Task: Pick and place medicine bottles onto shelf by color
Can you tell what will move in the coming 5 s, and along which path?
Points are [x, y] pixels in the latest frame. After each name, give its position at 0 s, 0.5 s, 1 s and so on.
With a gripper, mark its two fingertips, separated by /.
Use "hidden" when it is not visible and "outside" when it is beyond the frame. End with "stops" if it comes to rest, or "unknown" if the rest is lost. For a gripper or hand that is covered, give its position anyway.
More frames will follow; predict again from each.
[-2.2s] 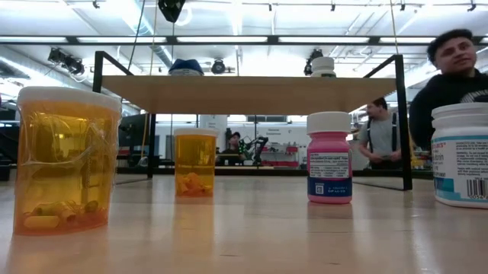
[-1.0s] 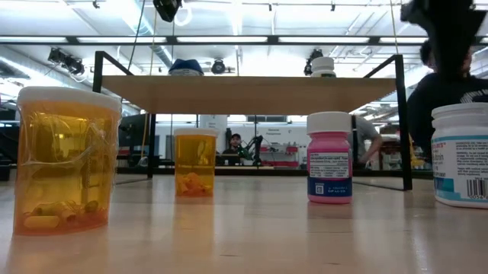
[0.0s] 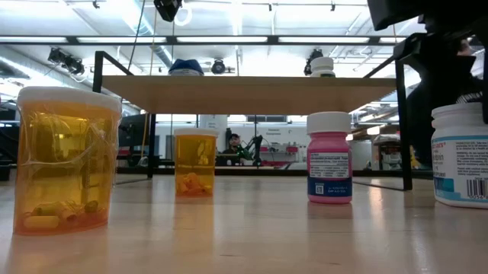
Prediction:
white melatonin bottle with blue label: [467, 155] [463, 155] [461, 155] [459, 143] [422, 80] [340, 31] [326, 51] [333, 55] [343, 61] stops
robot's right gripper: outside/[442, 123] [484, 122]/[439, 123] outside/[444, 135] [486, 120]/[447, 123] [441, 27]/[412, 47] [336, 5]/[330, 18] [326, 42]/[325, 51] [336, 36]/[333, 44] [351, 51]/[347, 58] [344, 45]/[341, 53] [342, 42]/[339, 52]

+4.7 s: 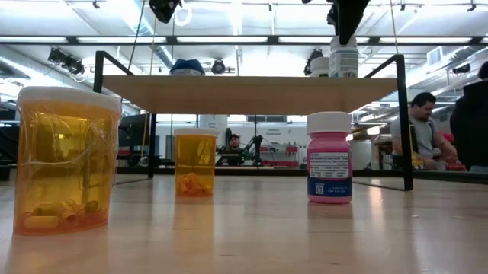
robot's left gripper: outside outside outside outside outside outside outside [326, 17]/outside [342, 79]/[361, 62] [328, 120]/[347, 114] [328, 135]/[347, 136]
robot's right gripper: [342, 44]/[340, 53] [342, 42]/[339, 52] [340, 42]/[337, 53] [333, 10]/[331, 25] outside [418, 15]/[389, 44] [429, 43]/[408, 56] [449, 12]/[423, 32] outside/[441, 20] outside/[442, 18] outside/[443, 19]

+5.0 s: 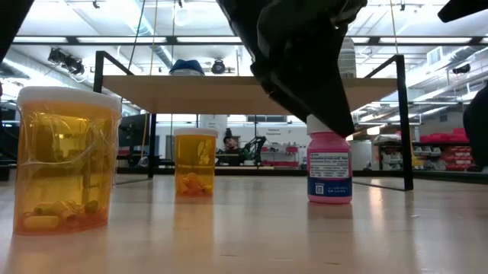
pink bottle with white cap: [329, 158] [328, 156] [300, 108] [235, 33] [187, 32] [175, 58] [168, 68] [166, 68] [169, 68] stops
robot's left gripper: [328, 135]/[347, 136] [322, 140]/[331, 141] [313, 94]/[321, 86] [219, 28]/[220, 14] [178, 28]/[183, 26] [172, 62]/[178, 61] [169, 58]/[176, 54] [168, 61]/[177, 57] [163, 71]/[172, 68] [167, 69]/[175, 66] [171, 51]/[181, 44]
robot's right gripper: outside/[443, 19] outside/[443, 19] outside/[443, 19] outside/[442, 19] outside/[433, 18] outside/[433, 18] [455, 2]/[427, 21] stops

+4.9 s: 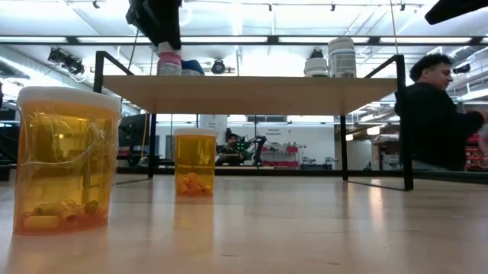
robot's left gripper: [170, 56]/[179, 50] [176, 16]/[184, 2] outside outside outside outside outside outside outside outside outside
robot's right gripper: [458, 1]/[430, 22] [458, 1]/[430, 21] outside/[452, 28] outside outside outside outside outside outside outside outside

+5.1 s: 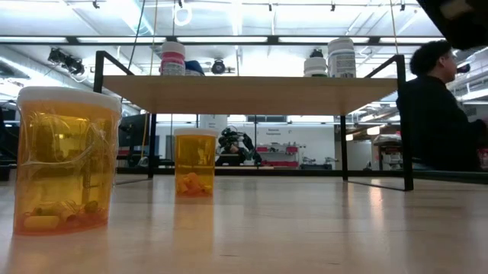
small white bottle: hidden hidden hidden [486, 160] hidden hidden [266, 58] [267, 68] [269, 74] [271, 77] [272, 78]
robot's right gripper: outside outside outside outside outside outside [261, 59]/[267, 66] [261, 66]/[269, 73] stops

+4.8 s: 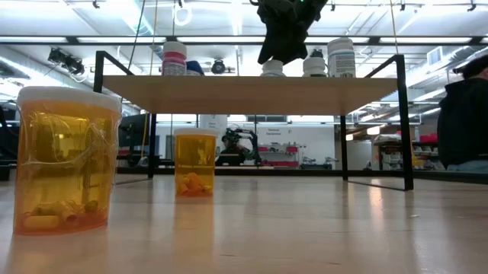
taped orange pill bottle: [66, 161] [66, 161] [66, 161] [66, 161] [66, 161] [66, 161] [66, 161] [63, 161] [70, 143] [83, 113] [168, 57]
robot's left gripper: outside outside outside outside outside [138, 47]/[91, 7] [123, 72]/outside [119, 135]/[8, 111] [123, 133]/[31, 115] [115, 131]/[43, 115] [206, 35]/[189, 12]
robot's right gripper: [259, 63]/[266, 73] [259, 60]/[265, 70] outside/[253, 12] outside outside/[293, 29] outside/[324, 36] outside/[345, 19] outside/[342, 20] stops

